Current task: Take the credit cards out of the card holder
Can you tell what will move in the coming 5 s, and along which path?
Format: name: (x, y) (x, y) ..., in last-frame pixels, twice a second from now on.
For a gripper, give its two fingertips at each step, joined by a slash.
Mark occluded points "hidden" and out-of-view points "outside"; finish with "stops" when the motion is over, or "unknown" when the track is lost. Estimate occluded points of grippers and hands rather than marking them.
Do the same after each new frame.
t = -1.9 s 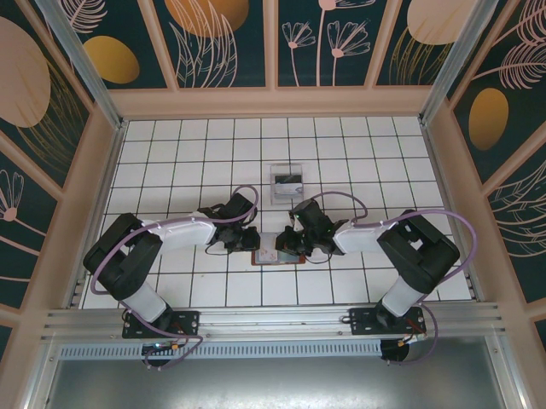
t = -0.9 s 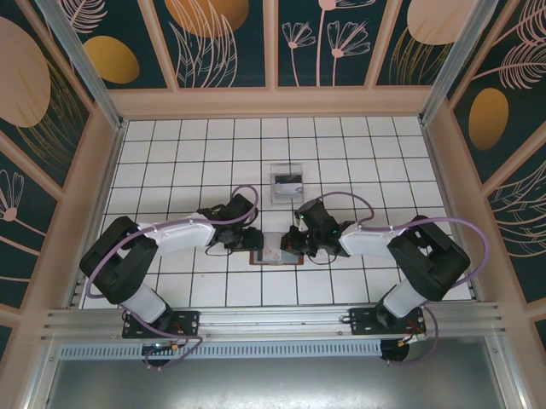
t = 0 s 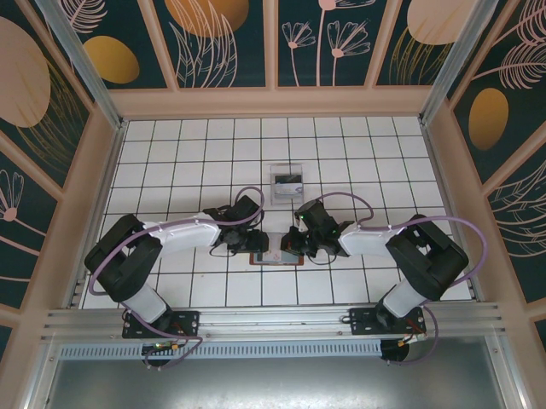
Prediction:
white floral credit card: (272, 246) (273, 246) (276, 247) (282, 247) (289, 242) (293, 234) hidden hidden hidden hidden (289, 169)
left gripper: (263, 251)/(264, 245) (262, 252)/(264, 246) (262, 252)/(264, 246) (262, 252)/(263, 246) (260, 250)/(262, 244) (259, 245)/(259, 239) (255, 250)/(255, 244) (249, 248)/(249, 242) (246, 243)/(246, 236) stops
right gripper: (281, 248)/(282, 244) (281, 248)/(282, 245) (284, 248)/(285, 244) (289, 246)/(290, 243) (294, 242)/(295, 239) (297, 234)/(297, 231) (301, 223)/(303, 220) (305, 204)/(307, 203) (303, 180)/(305, 180) (298, 173)/(301, 173) (293, 171)/(296, 171)

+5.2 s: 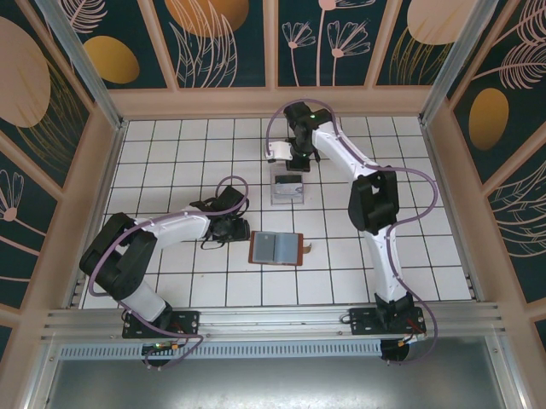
left gripper: (247, 239)/(247, 232) (248, 238)/(248, 232) (248, 238)/(248, 231) (248, 238)/(248, 231) (249, 238)/(249, 231) (253, 237)/(253, 230) (259, 238)/(259, 231) (259, 240)/(259, 233) (249, 235)/(248, 229) (239, 231)/(238, 225) (237, 232)/(236, 226)
right gripper: (291, 170)/(293, 170) (289, 171)/(292, 171) (287, 169)/(293, 169) (285, 165)/(292, 165) (283, 161)/(291, 162) (280, 156)/(287, 160) (280, 164)/(283, 166) (279, 190)/(277, 184) (271, 217)/(270, 210) (263, 242)/(263, 235) (260, 246)/(260, 239)

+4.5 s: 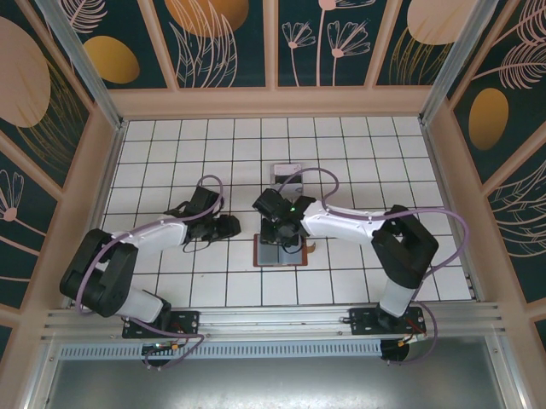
left gripper: (239, 231)/(238, 225) (237, 232)/(236, 226) (235, 233)/(235, 228) (236, 234)/(235, 228) (239, 236)/(238, 229) (247, 239)/(246, 232) (254, 241)/(254, 235) (264, 241)/(264, 234) (276, 241)/(277, 234) (289, 243)/(290, 237) (301, 247)/(303, 240)
right gripper: (264, 242)/(264, 235) (260, 246)/(260, 239) (257, 249)/(257, 242) (256, 249)/(257, 243) (257, 250)/(258, 244) (261, 250)/(261, 244) (264, 250)/(265, 244) (272, 250)/(273, 244) (283, 248)/(284, 242) (296, 245)/(297, 239) (308, 243)/(309, 237)

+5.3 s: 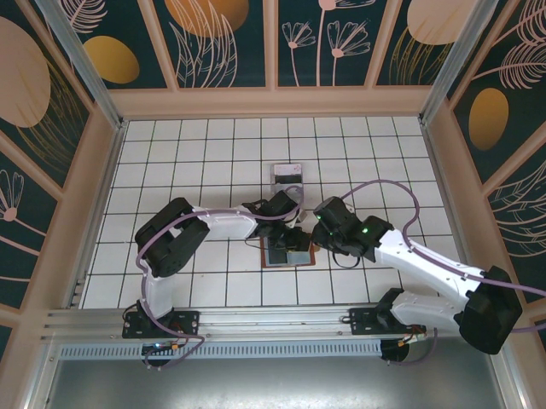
left gripper: (307, 249)/(309, 242) (304, 242)/(305, 235) (285, 239)/(286, 232) (270, 241)/(270, 234) (263, 244)/(263, 237) (261, 245)/(261, 239) stops
right gripper: (313, 242)/(314, 236) (308, 239)/(309, 232) (301, 241)/(302, 235) (299, 247)/(300, 240) (295, 255)/(296, 248) (287, 250)/(288, 243) (273, 246)/(274, 239) (271, 246)/(271, 239) (271, 245)/(272, 238) stops

